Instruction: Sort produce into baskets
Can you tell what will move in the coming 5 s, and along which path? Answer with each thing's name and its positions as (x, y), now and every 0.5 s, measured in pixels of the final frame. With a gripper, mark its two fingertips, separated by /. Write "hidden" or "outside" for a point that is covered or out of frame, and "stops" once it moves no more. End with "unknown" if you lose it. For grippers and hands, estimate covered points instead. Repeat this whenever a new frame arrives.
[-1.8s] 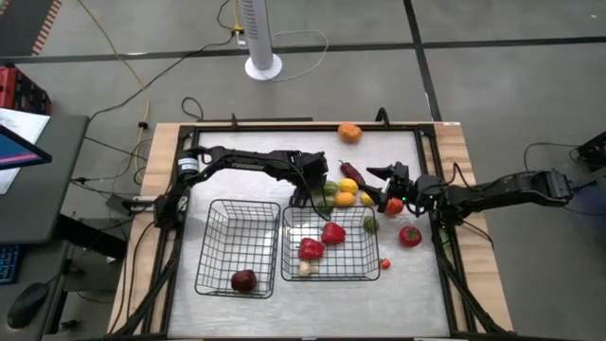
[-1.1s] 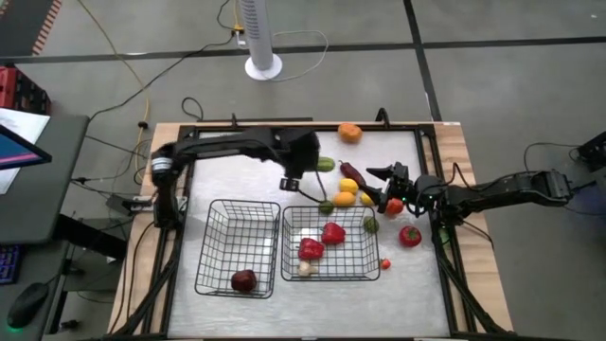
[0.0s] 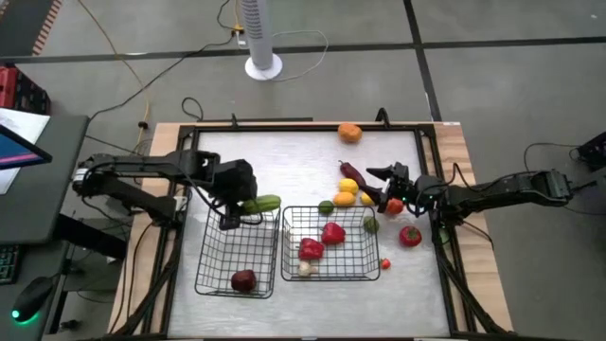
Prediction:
green cucumber: (261, 205) (294, 216) (303, 227) (309, 234) stops
robot's left gripper: (251, 203)/(250, 214) (286, 214)/(283, 225) (302, 215)/(299, 230) (301, 198)/(297, 215) (295, 173)/(293, 190) (298, 149)/(297, 170) (274, 132)/(277, 153) (268, 133)/(270, 152) (256, 138)/(259, 157) (253, 142)/(256, 160) (249, 140)/(253, 158)
robot's right gripper: (359, 184)/(366, 169) (359, 184)/(366, 169) (359, 184)/(366, 169) (359, 179)/(369, 166) (350, 179)/(360, 166) (339, 182)/(348, 168) (340, 190)/(351, 175) (346, 172)/(359, 159) (345, 181)/(354, 167) (338, 169)/(343, 160) (337, 165)/(340, 158)

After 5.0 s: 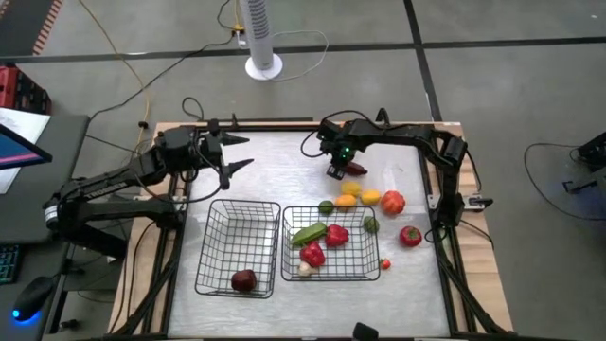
dark red chili pepper: (350, 168) (349, 169) (348, 169) (348, 170) (351, 168) (355, 167) (355, 180) (352, 204) (348, 227) stops
robot's right gripper: (337, 165)/(340, 158) (333, 164)/(340, 152) (329, 159)/(336, 147) (328, 162)/(335, 150) (335, 159)/(339, 153) (338, 160)/(339, 158) (325, 164)/(326, 162) (319, 192)/(319, 190) (316, 221)/(316, 216) (323, 205)/(325, 188) (327, 171)/(331, 156)

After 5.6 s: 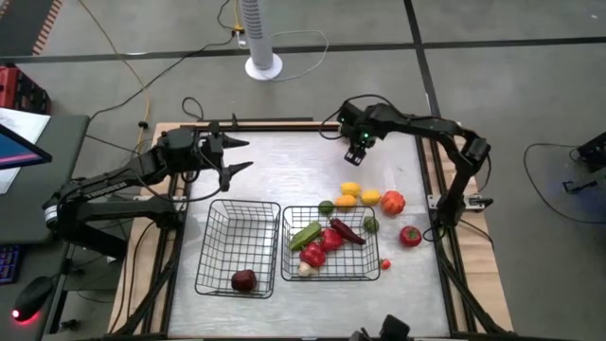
yellow lemon: (370, 198) (370, 198) (370, 198) (370, 198) (369, 197) (368, 195) (369, 186) (370, 176) (341, 174) (293, 191) (268, 213)
ribbed orange-red tomato: (392, 203) (392, 203) (392, 203) (396, 202) (401, 201) stops
robot's left gripper: (249, 143)/(253, 161) (249, 144)/(253, 162) (249, 146)/(253, 164) (249, 145)/(253, 163) (249, 145)/(253, 163) (249, 145)/(253, 163) (249, 145)/(253, 163) (249, 145)/(253, 162) (252, 147)/(253, 166) (237, 143)/(240, 162) (224, 138)/(229, 158)
robot's right gripper: (356, 154)/(363, 143) (373, 175)/(378, 162) (387, 201)/(393, 188) (393, 203)/(399, 190) (384, 199)/(391, 184) (374, 205)/(377, 187) (370, 205)/(372, 191) (372, 198)/(374, 187) (340, 179)/(344, 166) (286, 202)/(286, 187) (266, 225)/(264, 210)

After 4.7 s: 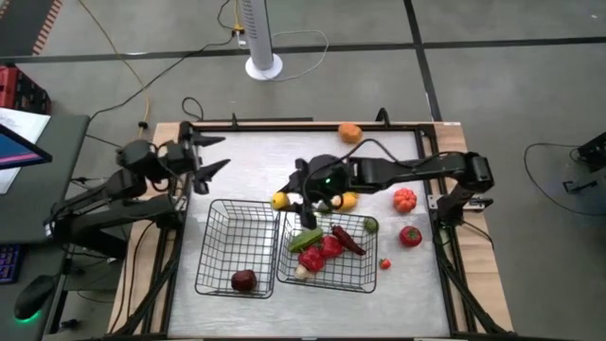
green cucumber: (306, 240) (306, 240) (310, 239) (321, 236) stops
dark red chili pepper: (347, 241) (347, 241) (351, 241) (365, 244) stops
yellow lemon: (280, 201) (259, 222) (253, 232) (259, 216) (266, 204) (262, 208) (258, 212) (255, 216) stops
yellow lemon: (350, 189) hidden (350, 189) (350, 189) (350, 189) (350, 189) (350, 189) (350, 189) (350, 189) (347, 185) (334, 177)
black wire basket: (239, 248) (239, 248) (243, 243) (262, 221) (266, 214) (263, 217) (259, 221) (254, 226) (251, 229) stops
black wire basket: (329, 250) (329, 250) (332, 250) (343, 249) stops
dark red apple: (243, 280) (243, 280) (247, 275) (260, 251) (263, 242) (263, 243) (256, 247) (249, 251) (243, 254) stops
red bell pepper: (311, 260) (311, 260) (313, 259) (322, 257) stops
red bell pepper: (329, 247) (329, 247) (332, 247) (343, 247) stops
robot's right gripper: (279, 210)/(278, 194) (260, 229)/(258, 215) (273, 236)/(270, 216) (292, 211)/(292, 193) (308, 164)/(316, 147) (304, 189)/(309, 173) (304, 198)/(307, 181) (342, 186)/(348, 170) (349, 193)/(356, 179) (346, 192)/(351, 181) (336, 186)/(341, 176)

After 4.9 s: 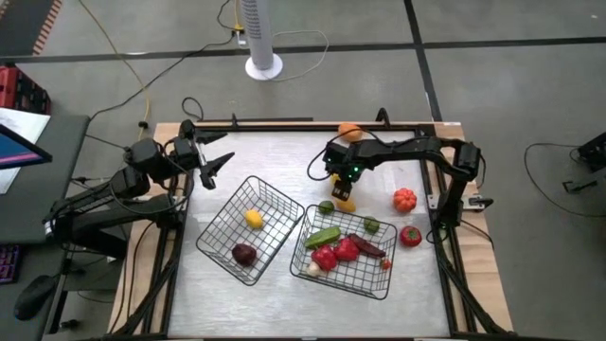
yellow lemon: (340, 179) (312, 169) (301, 190) (290, 211) (286, 220) stops
black wire basket: (344, 251) (344, 251) (344, 251) (344, 251) (344, 251) (344, 251) (344, 251) (344, 251) (344, 251) (341, 258) (340, 263)
robot's right gripper: (338, 188)/(343, 178) (313, 181)/(316, 169) (283, 220)/(280, 204) (282, 217)/(281, 197) (325, 187)/(329, 169) (335, 170)/(341, 154) (348, 158)/(358, 143) (374, 187)/(388, 172) (365, 216)/(374, 199) (345, 212)/(351, 194) (341, 221)/(345, 201)

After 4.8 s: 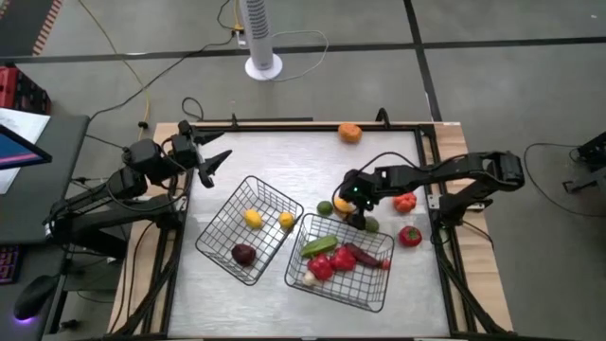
orange-yellow mango: (343, 207) (341, 207) (340, 209) (341, 207) (337, 207) (334, 207) (332, 206) (336, 191) (308, 188) (276, 207) (268, 219)
green lime: (325, 208) (324, 208) (324, 208) (324, 208) (321, 206) (318, 204) (314, 201) (313, 202) (313, 202) hidden (313, 202)
robot's right gripper: (343, 221)/(347, 202) (339, 210)/(345, 189) (335, 207)/(337, 187) (336, 215)/(336, 196) (341, 217)/(341, 198) (332, 218)/(332, 200) (329, 215)/(330, 199) (332, 200)/(333, 187) (304, 198)/(303, 182) (278, 217)/(274, 199) (295, 200)/(292, 176)

